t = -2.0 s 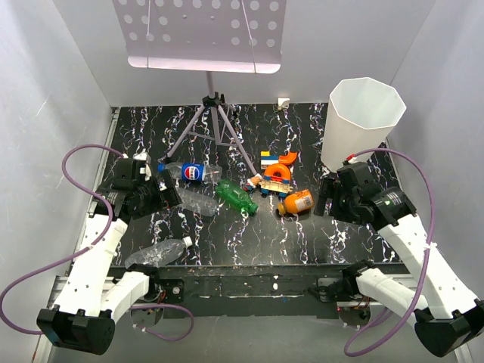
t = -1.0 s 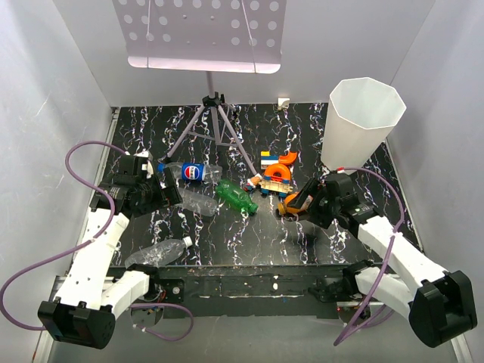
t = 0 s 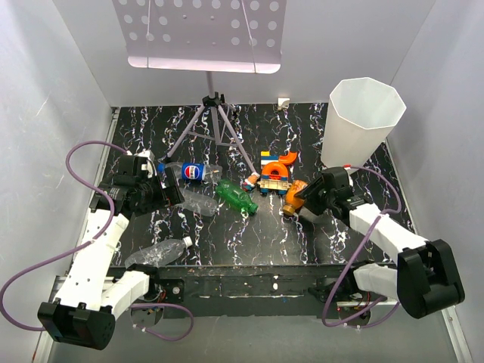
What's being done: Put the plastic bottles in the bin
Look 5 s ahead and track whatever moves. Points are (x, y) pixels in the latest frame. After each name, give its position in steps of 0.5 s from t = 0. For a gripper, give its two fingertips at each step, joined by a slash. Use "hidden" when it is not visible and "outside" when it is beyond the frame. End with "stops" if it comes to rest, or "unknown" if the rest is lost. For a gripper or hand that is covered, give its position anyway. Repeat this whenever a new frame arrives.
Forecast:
orange juice bottle: (295, 197) (297, 199) (304, 196) (335, 145) (377, 84) (367, 106) hidden hidden hidden hidden hidden
robot's left gripper: (156, 208)/(184, 199) (157, 208)/(184, 200) (156, 208)/(183, 200) (153, 211)/(181, 202) (154, 208)/(182, 199) (155, 206)/(183, 197) (156, 206)/(183, 196) (152, 206)/(179, 195) (147, 209)/(174, 197) (145, 212)/(172, 200) (145, 214)/(173, 202)
robot's right gripper: (297, 194)/(305, 203) (291, 192)/(305, 203) (300, 193)/(312, 200) (333, 129)/(349, 136) (377, 77)/(393, 87) (376, 77)/(397, 91) (334, 104)/(358, 113) (260, 189)/(281, 187) (239, 202)/(258, 192) (233, 201)/(251, 189) (232, 206)/(247, 195)

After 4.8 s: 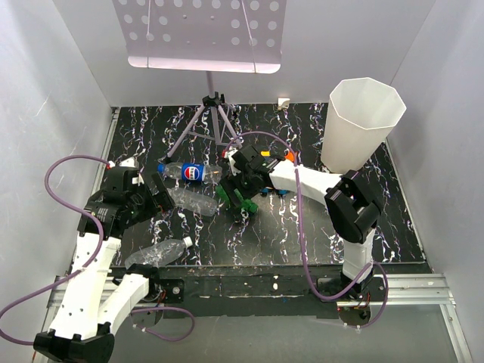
green plastic bottle: (236, 197) (237, 197) (238, 195) (263, 165) (338, 106) (364, 96) hidden hidden hidden hidden hidden
robot's left gripper: (145, 214)/(173, 202) (146, 214)/(173, 202) (145, 214)/(172, 202) (142, 213)/(170, 202) (143, 211)/(172, 201) (143, 210)/(172, 200) (144, 211)/(173, 200) (145, 215)/(173, 203) (144, 224)/(171, 208) (143, 218)/(167, 197) (150, 211)/(173, 192)
robot's right gripper: (232, 205)/(249, 193) (230, 208)/(247, 197) (236, 206)/(249, 198) (252, 180)/(267, 172) (336, 114)/(356, 117) (362, 83)/(381, 90) (358, 86)/(383, 97) (253, 167)/(275, 160) (206, 196)/(223, 182) (196, 205)/(211, 190) (197, 210)/(207, 200)

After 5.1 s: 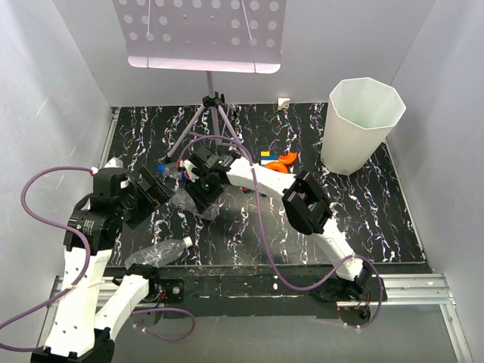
clear plastic bottle: (192, 203) (201, 181) (325, 124) (359, 96) hidden hidden (365, 139) stops
clear plastic bottle: (157, 254) (157, 254) (157, 254) (157, 254) (157, 254) (157, 254) (157, 254) (157, 254) (157, 254) (157, 252) (158, 239)
robot's left gripper: (150, 211)/(173, 191) (146, 202)/(170, 184) (146, 196)/(172, 179) (148, 199)/(173, 182) (151, 201)/(176, 185) (151, 204)/(176, 187) (142, 233)/(163, 209) (136, 220)/(157, 195) (107, 205)/(125, 176) (98, 209)/(115, 179) (100, 209)/(118, 180)
robot's right gripper: (201, 211)/(208, 204) (220, 197)/(226, 188) (322, 146)/(334, 144) (354, 98)/(365, 101) (364, 97)/(386, 105) (361, 92)/(386, 100) (277, 172)/(300, 169) (216, 224)/(236, 209) (181, 259)/(190, 235) (178, 259)/(184, 235) (183, 245)/(184, 240)

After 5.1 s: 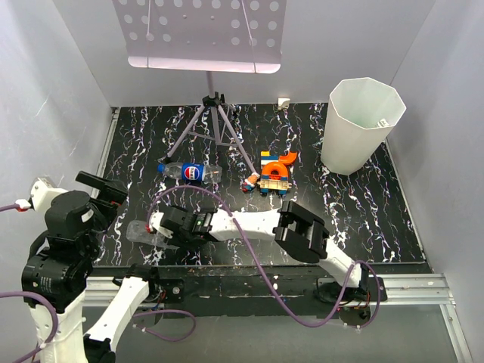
clear plastic bottle: (158, 236) (172, 207) (240, 174) (333, 102) (365, 74) (364, 79) hidden hidden (357, 138) stops
robot's left gripper: (101, 209)/(119, 180) (105, 204)/(126, 175) (122, 208)/(144, 181) (139, 213)/(163, 191) (137, 213)/(162, 193) (135, 214)/(162, 194) (135, 215)/(162, 196) (139, 217)/(167, 201) (128, 210)/(156, 193) stops
robot's right gripper: (187, 245)/(189, 238) (203, 227)/(207, 219) (253, 207)/(261, 201) (321, 144)/(331, 143) (345, 112)/(354, 113) (355, 106)/(364, 108) (354, 97)/(378, 104) (293, 139)/(316, 135) (232, 193)/(251, 185) (211, 180)/(224, 162) (207, 177)/(215, 158)

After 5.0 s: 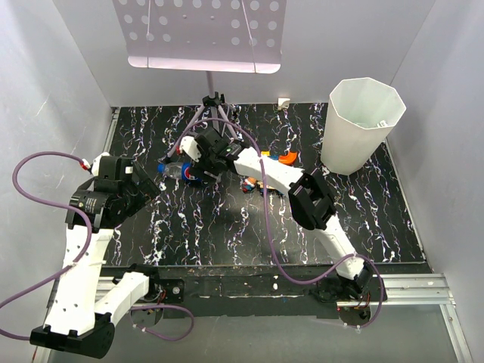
Pepsi bottle: (191, 172) (190, 173) (187, 178) (191, 178) (219, 167) (306, 135) (371, 78) (375, 78) (365, 98) stops
robot's left gripper: (128, 212)/(155, 191) (127, 212)/(154, 192) (128, 212)/(155, 193) (130, 213)/(157, 193) (130, 213)/(157, 193) (135, 208)/(161, 188) (134, 210)/(160, 190) (134, 211)/(160, 191) stops
robot's right gripper: (208, 178)/(216, 158) (207, 184)/(214, 165) (206, 195)/(212, 178) (212, 198)/(216, 184) (234, 204)/(241, 187) (305, 180)/(324, 171) (343, 118)/(362, 120) (351, 109)/(371, 113) (363, 106)/(391, 112) (365, 100)/(394, 106) (349, 108)/(374, 116)

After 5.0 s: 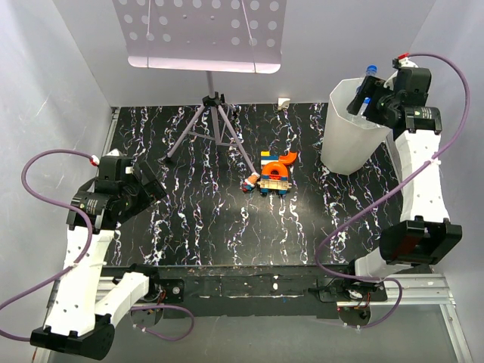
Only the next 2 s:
robot's right gripper: (348, 107)/(373, 116) (341, 91)/(363, 99) (358, 97)/(384, 107) (354, 156)/(384, 164) (352, 177)/(382, 186)

